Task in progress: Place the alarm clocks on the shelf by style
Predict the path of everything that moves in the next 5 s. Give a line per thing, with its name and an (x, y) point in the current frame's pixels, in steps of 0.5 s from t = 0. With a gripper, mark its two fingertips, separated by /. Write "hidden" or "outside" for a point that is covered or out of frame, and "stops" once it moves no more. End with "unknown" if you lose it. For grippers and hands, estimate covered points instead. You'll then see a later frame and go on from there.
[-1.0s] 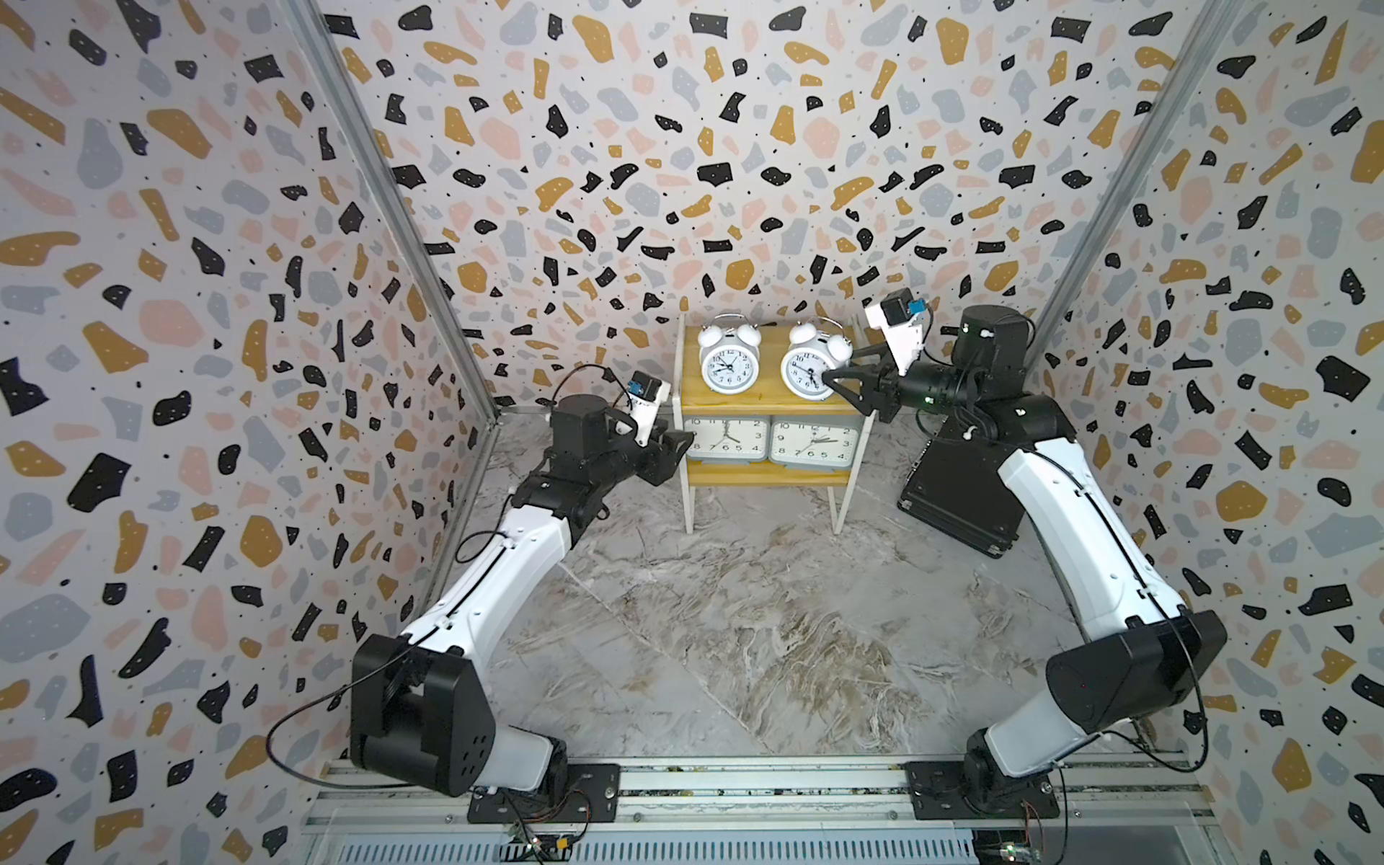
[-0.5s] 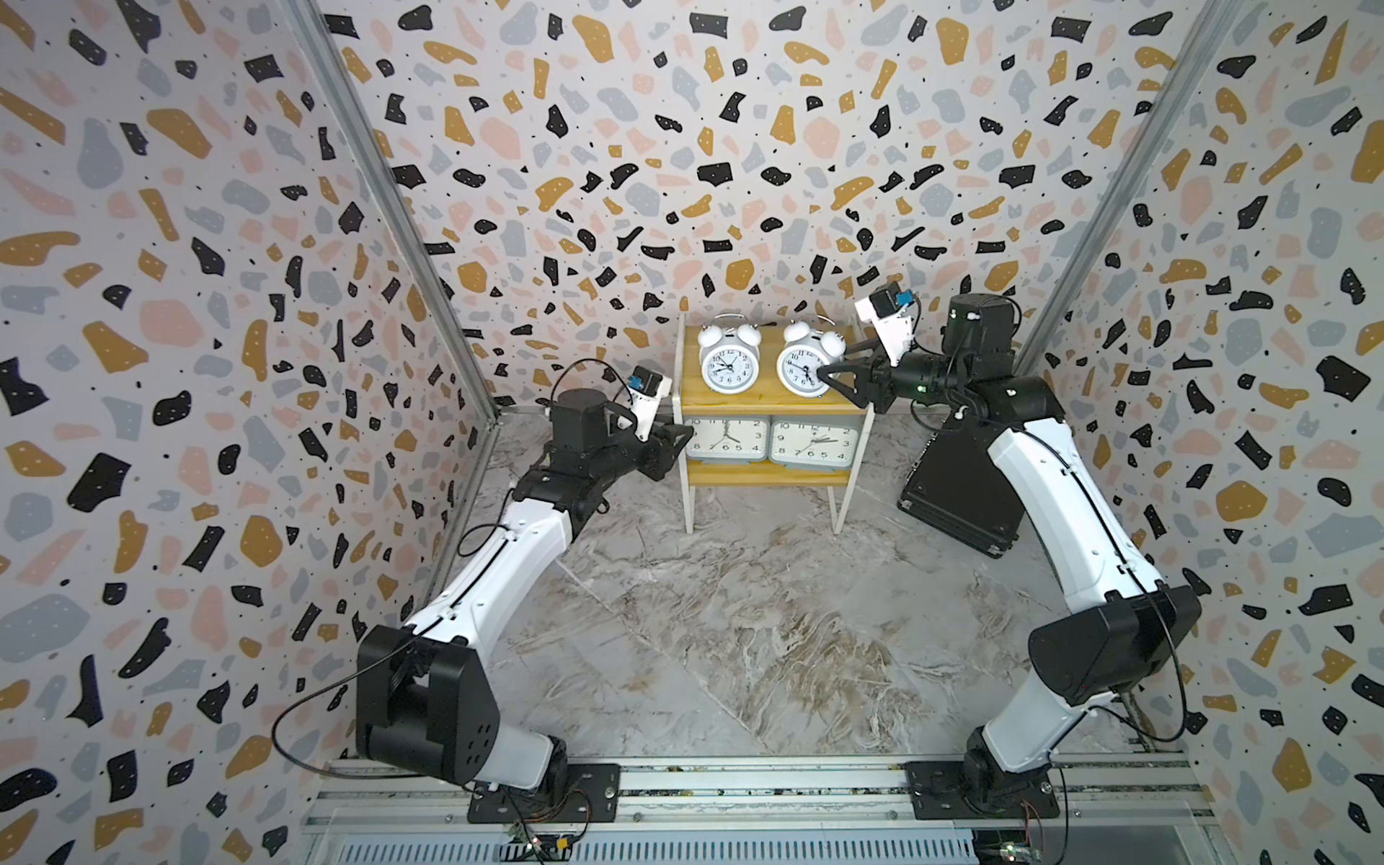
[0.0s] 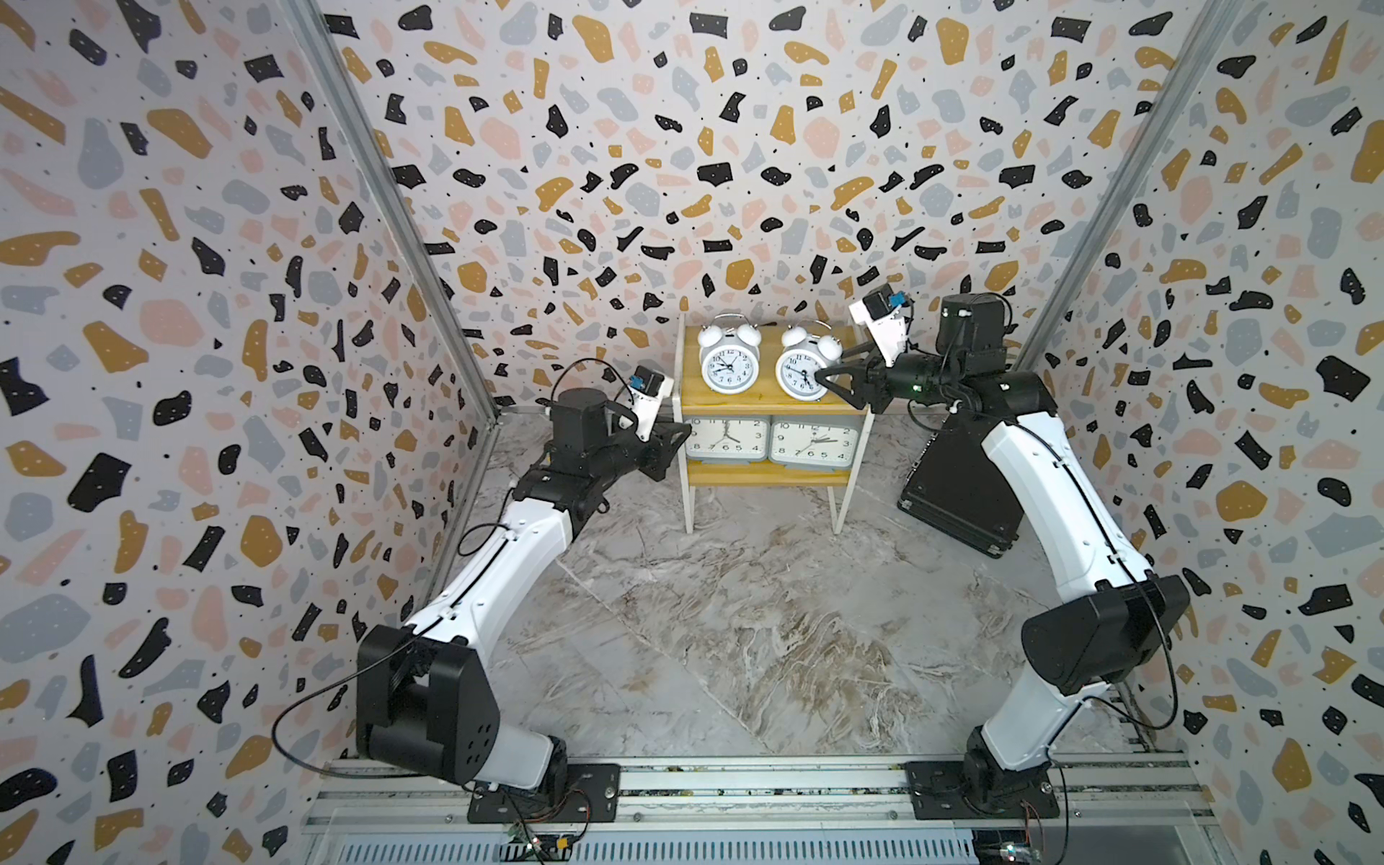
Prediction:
left gripper: (692, 428)/(666, 415) (690, 428)/(665, 415) (690, 428)/(664, 415) (690, 428)/(664, 415) (690, 428)/(664, 415) (693, 432)/(667, 417) (693, 449)/(661, 434) (678, 471)/(638, 458) (637, 500)/(589, 496) (613, 515)/(557, 514) (606, 527)/(545, 525)
right gripper: (815, 376)/(826, 361) (814, 375)/(825, 360) (812, 376)/(827, 358) (816, 383)/(837, 358) (819, 385)/(843, 359) (821, 385)/(847, 357) (835, 412)/(868, 387) (856, 460)/(898, 443) (885, 504)/(933, 496) (900, 526)/(953, 522) (910, 536)/(964, 533)

